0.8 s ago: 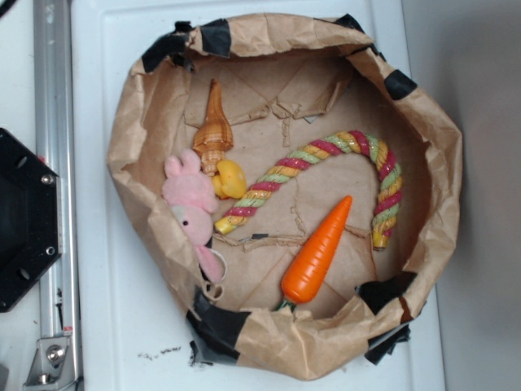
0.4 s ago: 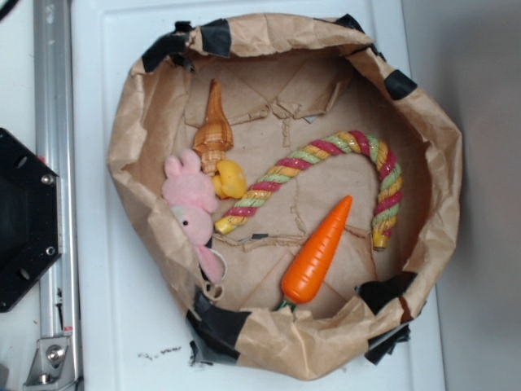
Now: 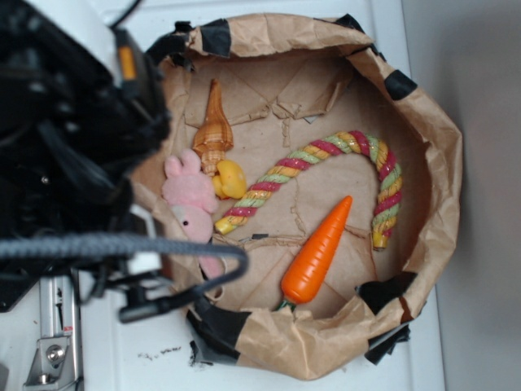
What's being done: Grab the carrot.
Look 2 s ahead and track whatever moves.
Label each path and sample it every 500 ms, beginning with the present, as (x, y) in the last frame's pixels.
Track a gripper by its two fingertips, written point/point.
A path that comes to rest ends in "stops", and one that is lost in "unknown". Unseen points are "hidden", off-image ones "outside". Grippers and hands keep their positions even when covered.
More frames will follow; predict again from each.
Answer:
orange toy carrot: (315, 255) (315, 255) (315, 255) (311, 253) (296, 241)
robot's right gripper: (125, 128)/(139, 237) (252, 181)/(295, 254) (289, 222)/(334, 287) (294, 247)/(322, 295) (271, 236)/(293, 282)

